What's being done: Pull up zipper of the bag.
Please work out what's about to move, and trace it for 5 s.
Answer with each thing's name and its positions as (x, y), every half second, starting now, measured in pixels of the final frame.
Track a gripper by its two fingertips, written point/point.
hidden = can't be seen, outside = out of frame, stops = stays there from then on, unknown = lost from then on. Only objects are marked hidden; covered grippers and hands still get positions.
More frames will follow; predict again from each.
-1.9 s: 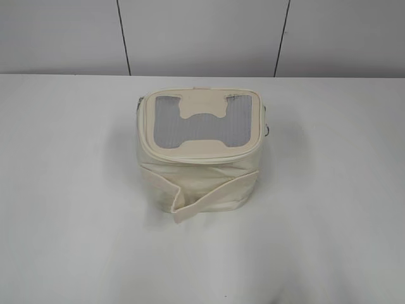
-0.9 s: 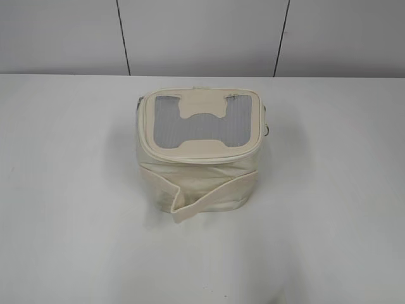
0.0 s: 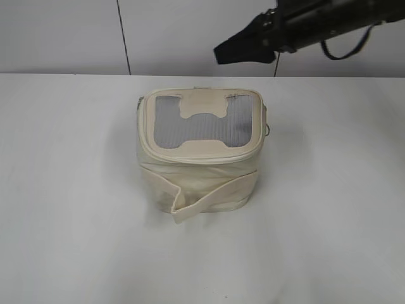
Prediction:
metal ring zipper pull: (139, 105) (139, 105) (139, 105) (137, 108) (135, 110) (135, 110) (135, 109) (135, 108) (135, 107) (126, 111) (151, 151)
robot's left gripper: outside outside outside outside outside (90, 87)/(99, 94) (123, 108)/(130, 125) (135, 108)/(140, 124) (141, 120)/(142, 120) (121, 126)/(121, 126) (125, 167)/(125, 167)
robot's right gripper: (216, 54)/(226, 48) (170, 69)/(179, 64) (169, 88)/(177, 84) (172, 95)/(173, 95) stops

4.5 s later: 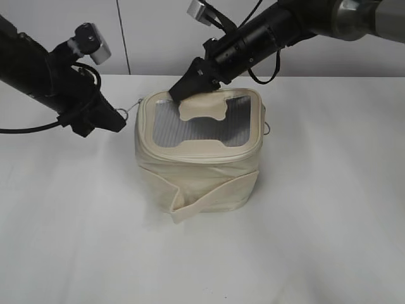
metal ring zipper pull: (126, 111) (152, 153) (191, 178) (208, 185) (208, 185) (208, 185) (208, 185) (209, 185) stops
robot's left gripper: (121, 127)/(121, 127) (126, 171)/(126, 171) (208, 194)/(208, 194) (197, 193)/(207, 215) (130, 66)/(145, 74) (218, 49)/(228, 55) (224, 80)/(232, 86) (219, 91)/(227, 97) (223, 94)/(224, 95) stops
robot's right gripper: (172, 95)/(173, 95) (172, 95)/(173, 95) (172, 96)/(173, 96) (192, 73)/(201, 76) (294, 78)/(303, 83) (295, 116)/(305, 111) (289, 129)/(298, 124) (286, 134)/(295, 129) (282, 119)/(292, 112) (256, 130)/(267, 122) (250, 138)/(261, 129)

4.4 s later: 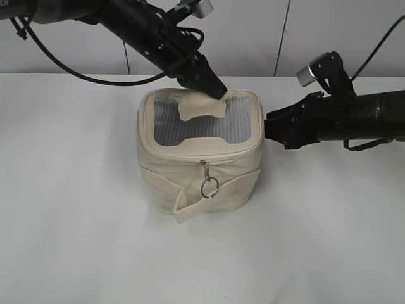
robot's right gripper: (256, 129)/(267, 120) (251, 139)/(262, 131) (250, 129)/(253, 126) (256, 138)/(259, 136) (256, 157)/(270, 149) (268, 138)/(281, 128) (263, 117)/(275, 104) (260, 123)/(269, 111) (257, 130)/(265, 122) (245, 120)/(254, 110) (245, 123)/(245, 123)

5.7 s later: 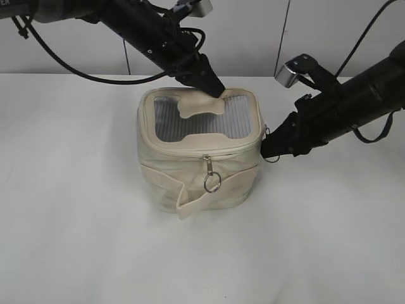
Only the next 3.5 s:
metal ring zipper pull: (212, 177) (214, 168) (207, 163) (199, 165) (194, 166) (192, 166) (195, 166) (197, 166)
metal ring zipper pull: (270, 148) (249, 164) (218, 166) (210, 168) stops
robot's left gripper: (220, 93)/(221, 93) (221, 89)/(223, 89) (224, 89)/(226, 89) (199, 45)/(209, 45) (112, 57)/(127, 60) outside stops
robot's right gripper: (261, 153)/(261, 153) (247, 169)/(248, 169) (201, 176)/(203, 175) (280, 160)/(299, 158) (382, 175)/outside outside stops

